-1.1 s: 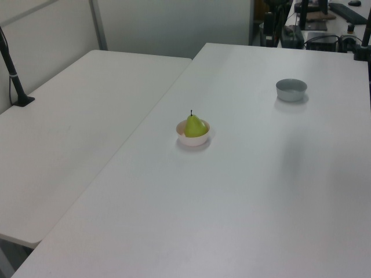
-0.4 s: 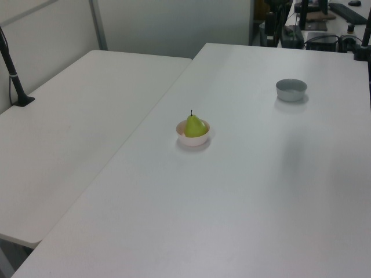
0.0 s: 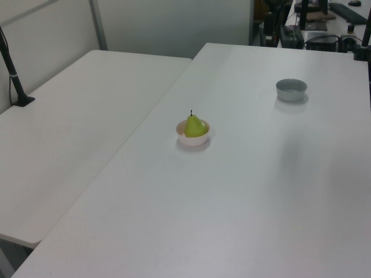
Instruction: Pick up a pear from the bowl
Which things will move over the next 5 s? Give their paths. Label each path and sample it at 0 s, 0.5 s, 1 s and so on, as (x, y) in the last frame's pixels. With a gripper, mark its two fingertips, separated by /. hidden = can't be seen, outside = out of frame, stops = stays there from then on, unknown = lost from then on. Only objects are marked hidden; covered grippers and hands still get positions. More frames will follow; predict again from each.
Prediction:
green pear: (195, 128) (195, 128) (195, 128) (195, 128) (195, 128) (195, 128) (195, 128) (195, 128) (195, 129) (194, 123) (192, 112)
gripper: (276, 35)/(269, 46) (254, 40)/(247, 51) (227, 65)/(221, 77) (208, 93)/(202, 107) (201, 106)/(195, 120) (199, 118)/(194, 132) (195, 118)/(190, 133) (195, 120)/(192, 134) (194, 121)/(191, 132) (194, 120)/(191, 131) (192, 106)/(188, 117)

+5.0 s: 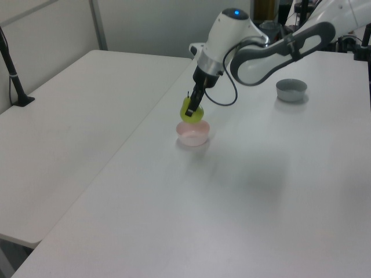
green pear: (192, 111) (192, 93) (198, 89) (205, 84) (206, 88) (205, 96) stops
gripper: (192, 105)/(188, 116) (193, 86)/(188, 96) (199, 83)/(194, 93) (207, 78)/(202, 87) (207, 79)/(203, 88) (206, 91)/(202, 101) (207, 89)/(201, 101) (206, 85)/(200, 98) (205, 65)/(198, 78) (227, 54)/(221, 67) (263, 49)/(258, 62)

